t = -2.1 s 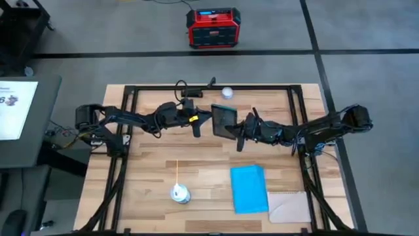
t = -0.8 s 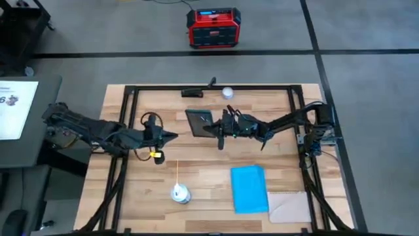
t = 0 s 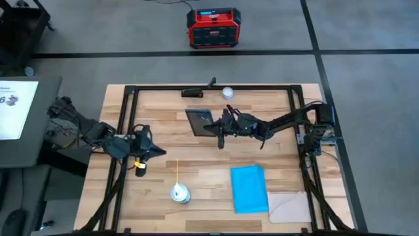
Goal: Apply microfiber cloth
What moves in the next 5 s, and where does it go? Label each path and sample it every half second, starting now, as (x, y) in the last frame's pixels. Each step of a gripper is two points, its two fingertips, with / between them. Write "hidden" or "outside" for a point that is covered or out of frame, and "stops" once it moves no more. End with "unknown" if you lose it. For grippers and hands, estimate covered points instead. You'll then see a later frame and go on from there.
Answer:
dark tablet with teal edge: (200, 123) (196, 118) (181, 121) (181, 117) (182, 117) (184, 122) (186, 126) (186, 127) (186, 128) (185, 131) (185, 132)
left gripper: (166, 153)/(166, 152) (171, 162)/(171, 160) (171, 166)/(171, 165) (175, 178)/(176, 175) (175, 188)/(178, 182) (174, 189)/(178, 182) (173, 190)/(179, 181) (174, 191)/(179, 182) stops
right gripper: (203, 127)/(204, 129) (198, 122)/(199, 124) (184, 124)/(185, 127) (184, 120)/(185, 123) (185, 121)/(186, 123) (187, 125)/(188, 127) (189, 129)/(190, 132) (189, 130)/(190, 133) (189, 131)/(190, 134) (189, 134)/(190, 137) (189, 135)/(190, 138)

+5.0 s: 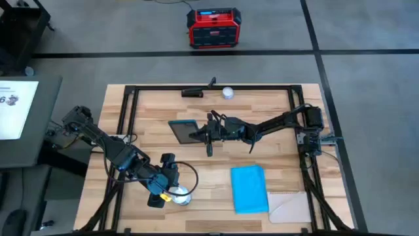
dark tablet with teal edge: (185, 132) (185, 131) (185, 130) (196, 125) (213, 119) (223, 117) (228, 117) stops
left gripper: (175, 191)/(179, 186) (175, 191)/(180, 185) (175, 181)/(179, 173) (183, 172)/(186, 166) (197, 168)/(199, 165) (216, 168)/(217, 167) (227, 170)/(227, 169) (230, 171)/(231, 169) (231, 172)/(233, 168) (232, 173)/(235, 167) (231, 176)/(237, 166)
right gripper: (189, 135)/(190, 138) (189, 135)/(190, 137) (189, 133)/(190, 136) (198, 129)/(199, 131) (214, 123)/(215, 125) (225, 121)/(226, 123) (230, 121)/(231, 123) stops

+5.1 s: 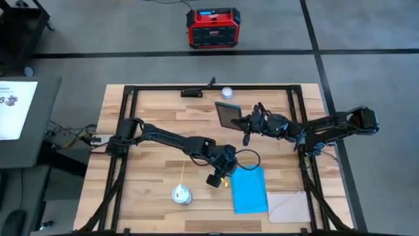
dark tablet with teal edge: (229, 117) (234, 113) (233, 113) (233, 114) (232, 114) (233, 113) (236, 113) (244, 115) (247, 123) (244, 126) (242, 126)
blue microfiber cloth: (249, 189) (249, 189) (249, 189) (249, 189) (249, 189) (249, 188) (248, 180) (242, 159) (237, 144) (235, 136) (236, 135)
left gripper: (230, 176)/(238, 166) (232, 184)/(240, 170) (234, 183)/(242, 169) (236, 182)/(244, 169) (237, 184)/(243, 174) (240, 181)/(242, 178) (243, 175)/(244, 172) (241, 158)/(242, 155) (235, 145)/(236, 143) (235, 137)/(235, 134) (236, 133)/(237, 131)
right gripper: (231, 121)/(232, 123) (235, 117)/(236, 120) (235, 118)/(236, 120) (235, 118)/(236, 121) (235, 118)/(236, 121) (235, 117)/(237, 120) (238, 118)/(239, 120) (244, 120)/(245, 123) (247, 128)/(248, 131) (244, 131)/(245, 134) (243, 132)/(243, 134)

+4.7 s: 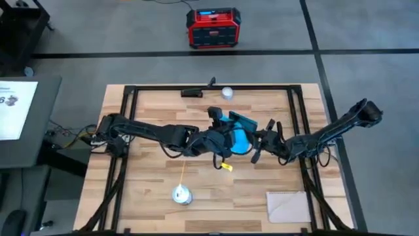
blue microfiber cloth: (235, 134) (236, 135) (237, 137) (236, 140) (237, 137) (238, 139) (238, 139) (238, 138) (238, 139) (238, 140) (239, 143)

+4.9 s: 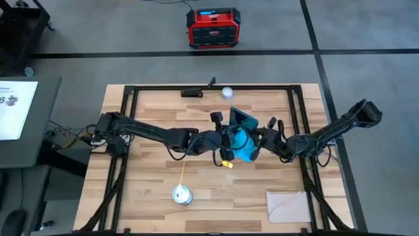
dark tablet with teal edge: (244, 123) (244, 123) (244, 124) (244, 124) (244, 125) (244, 125) (244, 125) (244, 125) (246, 123) (253, 126) (260, 131)
blue microfiber cloth: (239, 142) (239, 144) (237, 149) (234, 154) (231, 155) (227, 152) (223, 141) (218, 147) stops
left gripper: (238, 136)/(238, 133) (236, 139)/(236, 136) (234, 144)/(234, 141) (232, 148)/(232, 146) (228, 149)/(228, 146) (223, 147)/(223, 144) (223, 138)/(223, 135) (220, 137)/(218, 128) (202, 133)/(200, 124) (188, 138)/(186, 132) (175, 145)/(174, 142)
right gripper: (244, 128)/(244, 130) (244, 128)/(244, 130) (243, 128)/(244, 131) (243, 128)/(244, 131) (243, 128)/(244, 131) (243, 128)/(244, 131) (243, 128)/(244, 131) (243, 129)/(244, 132) (246, 128)/(246, 130) (252, 131)/(252, 133) (259, 135)/(259, 138)

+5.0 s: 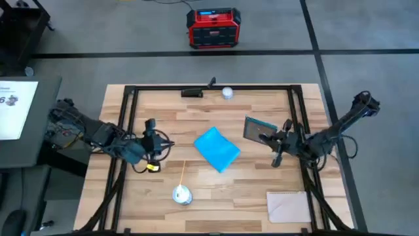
dark tablet with teal edge: (260, 131) (265, 137) (261, 140) (257, 141) stops
white spray can with straw: (182, 195) (182, 195) (182, 195) (182, 195) (183, 195) (194, 196) (204, 197) (206, 198) (206, 198) (207, 197) (214, 190)
left gripper: (175, 145)/(174, 142) (170, 157)/(170, 155) (165, 166)/(165, 164) (169, 187)/(169, 185) (175, 195)/(175, 193) (187, 195)/(188, 193) (198, 194)/(198, 192) (185, 208)/(186, 206) (191, 211)/(192, 209) (205, 212)/(205, 210) (218, 206)/(218, 204)
right gripper: (259, 135)/(259, 138) (264, 140)/(265, 143) (261, 143)/(262, 146) (257, 145)/(258, 147) stops

